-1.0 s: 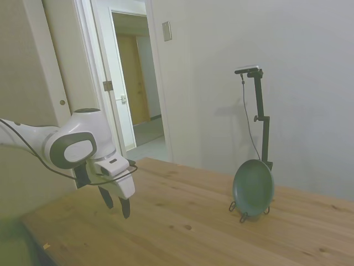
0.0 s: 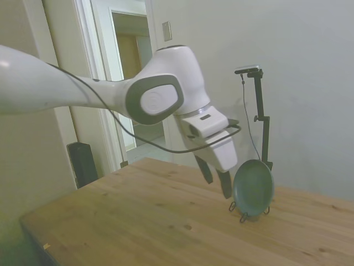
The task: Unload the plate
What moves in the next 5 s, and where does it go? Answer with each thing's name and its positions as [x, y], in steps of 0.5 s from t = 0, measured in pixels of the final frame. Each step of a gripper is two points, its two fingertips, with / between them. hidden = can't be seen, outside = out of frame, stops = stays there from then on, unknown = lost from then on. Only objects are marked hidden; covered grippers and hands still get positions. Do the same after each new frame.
green plate: [253, 188] [253, 188] [253, 188] [253, 188] [253, 188] [253, 188] [253, 188] [253, 188] [255, 187] [255, 183] [248, 163]
robot gripper: [210, 183]/[228, 198] [226, 166]/[246, 178] [246, 164]/[268, 177] [259, 166]/[283, 177] [256, 168]/[283, 171] [257, 168]/[285, 169] [258, 166]/[286, 165] [261, 166]/[282, 164] [265, 167]/[277, 166] [269, 167]/[272, 167] [265, 149]/[268, 150]

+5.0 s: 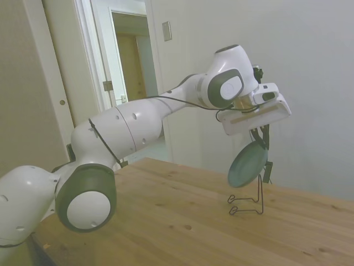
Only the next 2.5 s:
green plate: [248, 163] [209, 151] [188, 168] [191, 192] stops
robot gripper: [265, 149]/[268, 150] [227, 139]/[230, 140] [206, 161]/[209, 162] [211, 190]/[213, 191] [212, 192]/[215, 193] [206, 177]/[215, 179]

